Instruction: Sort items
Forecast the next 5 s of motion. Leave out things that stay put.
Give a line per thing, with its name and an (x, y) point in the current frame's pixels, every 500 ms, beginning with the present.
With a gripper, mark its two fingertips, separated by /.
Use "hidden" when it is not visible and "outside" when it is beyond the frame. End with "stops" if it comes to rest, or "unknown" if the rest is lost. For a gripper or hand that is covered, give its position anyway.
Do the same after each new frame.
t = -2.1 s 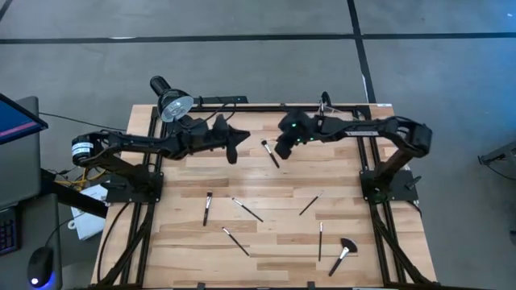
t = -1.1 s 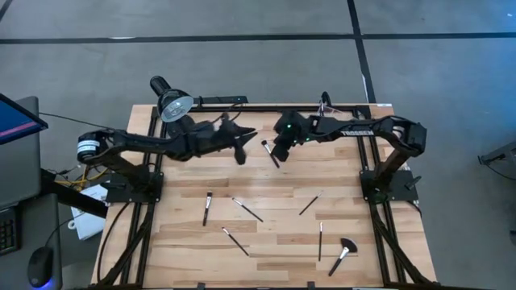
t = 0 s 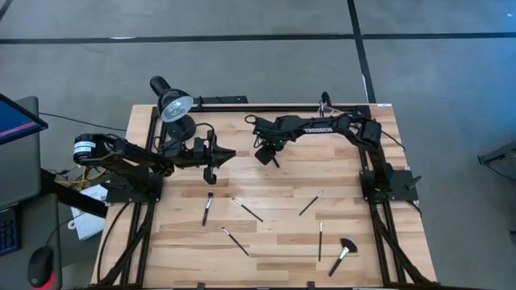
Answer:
black makeup brush with rounded bristles: (270, 153) (274, 154) (278, 154) (281, 155) (267, 117) (307, 111) (341, 103) (334, 102) (330, 102) (336, 103) (343, 109)
robot's right gripper: (269, 153)/(272, 149) (273, 155)/(277, 151) (280, 156)/(282, 152) (282, 156)/(283, 154) (276, 131)/(277, 130) (311, 108)/(312, 107) (337, 103)/(339, 103) (330, 100)/(332, 100) (326, 101)/(328, 101) (335, 101)/(336, 101) (355, 111)/(357, 111)

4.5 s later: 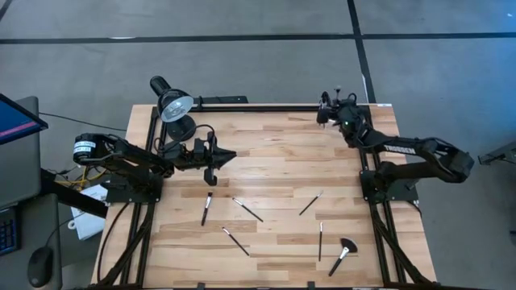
black makeup brush with rounded bristles: (336, 103) (343, 109) (350, 114) (356, 118) (355, 118) (354, 116) (356, 116) (355, 119) (352, 121) stops
robot's right gripper: (335, 101)/(336, 101) (355, 111)/(357, 111) (356, 115)/(358, 116) (355, 116)/(357, 116) (355, 116)/(357, 116) (353, 113)/(355, 113) (356, 113)/(359, 114) (354, 117)/(357, 117) (352, 119)/(356, 120) (347, 115)/(356, 116) (323, 121)/(330, 119)

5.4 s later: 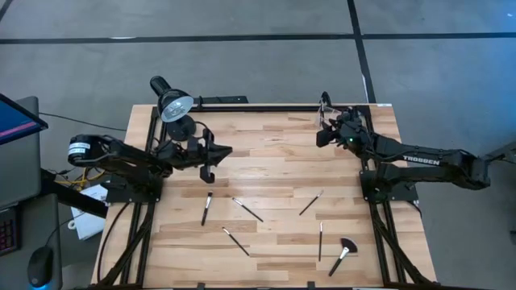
robot's left gripper: (232, 149)/(232, 150) (231, 148)/(231, 149) (232, 153)/(232, 154) (232, 161)/(232, 162) (233, 174)/(233, 175) (236, 177)/(236, 178) (242, 188)/(242, 189) (228, 181)/(230, 184) (205, 187)/(209, 190) (197, 194)/(205, 197) (203, 195)/(212, 198)

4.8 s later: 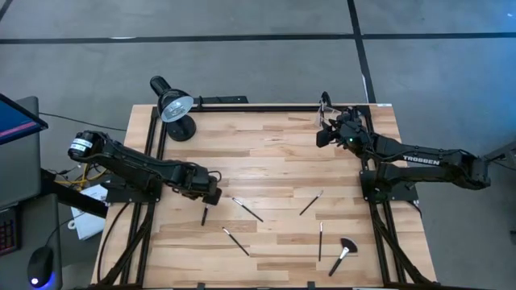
black makeup brush with flat bristles: (207, 209) (206, 209) (206, 209) (204, 210) (203, 211) (201, 211) (199, 210) (199, 210) (206, 204) (224, 191) (249, 183)
robot's left gripper: (200, 195)/(210, 199) (201, 198)/(209, 202) (201, 199)/(209, 203) (200, 201)/(208, 204) (199, 208)/(204, 210) (198, 208)/(202, 209) (199, 208)/(200, 209) (199, 207)/(201, 208) (208, 201)/(209, 202) (220, 192)/(222, 194) (252, 183)/(253, 184)

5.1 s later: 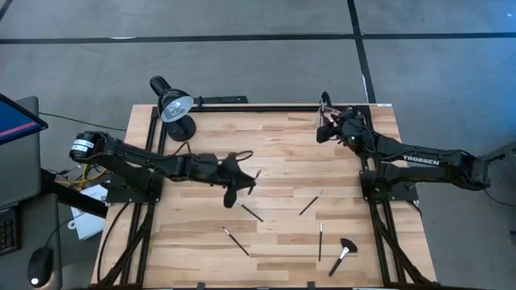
black makeup brush with flat bristles: (254, 182) (259, 163) (260, 156) (263, 160) (265, 165) (267, 168) (267, 168) (267, 168) (267, 168) (267, 168) (290, 147)
robot's left gripper: (256, 181)/(256, 183) (260, 162)/(260, 164) (262, 157)/(262, 159) (267, 163)/(267, 165) (268, 168)/(268, 170) (268, 169)/(268, 171) (268, 171)/(268, 173) (268, 174)/(267, 176) (268, 172)/(268, 174) (269, 167)/(268, 172) (261, 146)/(262, 157)
robot's right gripper: (324, 117)/(330, 115) (315, 118)/(320, 116) (296, 153)/(297, 145) (279, 169)/(279, 157) (270, 175)/(270, 163) (266, 176)/(266, 165) (260, 174)/(260, 166) (263, 182)/(261, 172) (262, 178)/(262, 173) (263, 168)/(263, 166) (287, 148)/(288, 146)

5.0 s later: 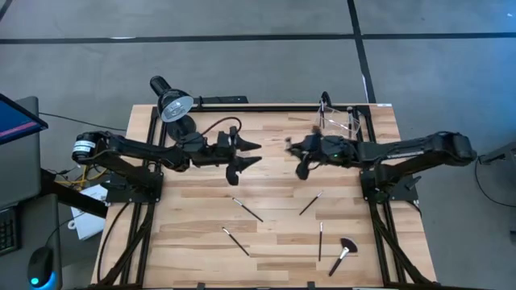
black makeup brush with flat bristles: (290, 147) (335, 124) (355, 114) hidden hidden hidden hidden hidden hidden hidden hidden
robot's left gripper: (261, 146)/(262, 157) (265, 158)/(265, 167) (265, 159)/(265, 167) (265, 163)/(265, 170) stops
robot's right gripper: (287, 148)/(288, 146) (337, 115)/(339, 114) (354, 113)/(355, 113) (352, 113)/(354, 113) (348, 117)/(351, 117) (345, 118)/(349, 118) (342, 120)/(350, 120) (345, 114)/(350, 114) (343, 118)/(351, 117) (350, 116)/(355, 116) (351, 119)/(353, 119)

